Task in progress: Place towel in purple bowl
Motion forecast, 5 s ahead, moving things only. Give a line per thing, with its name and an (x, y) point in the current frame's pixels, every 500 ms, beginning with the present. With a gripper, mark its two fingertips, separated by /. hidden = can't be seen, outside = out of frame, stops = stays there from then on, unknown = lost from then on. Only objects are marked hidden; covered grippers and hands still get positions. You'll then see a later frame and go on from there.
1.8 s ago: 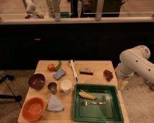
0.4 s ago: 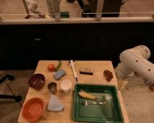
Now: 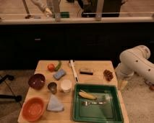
robot's right gripper: (119, 89)/(115, 72) (119, 89)/(115, 72) (119, 89)/(114, 72) (109, 92)/(106, 74) (96, 98)/(93, 81) (96, 98)/(93, 81) (92, 102)/(91, 84) (80, 108)/(81, 90) (71, 110)/(71, 91) (71, 110)/(71, 91) (71, 115)/(72, 95)

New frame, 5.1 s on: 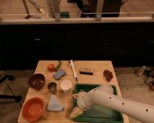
light blue towel: (55, 104) (55, 104) (55, 104) (54, 104) (53, 102) (52, 102) (52, 98) (50, 95) (43, 92) (41, 91) (39, 88)
robot's right gripper: (71, 115)/(72, 95) (65, 117)/(66, 97) (58, 115)/(60, 96) (57, 112)/(59, 97) (57, 106)/(57, 102) (57, 104)/(57, 103) (57, 99)/(57, 98) (54, 95)/(54, 94) (48, 93)/(47, 92) (47, 93)/(47, 91) (46, 91)/(46, 90)

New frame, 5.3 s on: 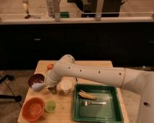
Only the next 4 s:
light blue towel: (38, 87) (36, 82) (34, 81) (34, 80) (34, 79) (33, 78) (34, 79) (34, 80) (35, 81)
robot's right gripper: (44, 85)/(44, 84) (42, 80)/(41, 79) (40, 79)/(39, 78) (39, 78)/(39, 77) (39, 77)/(38, 77) (38, 76)/(37, 75) (40, 79)/(36, 74) (42, 82)/(34, 70) (42, 82)/(34, 70)

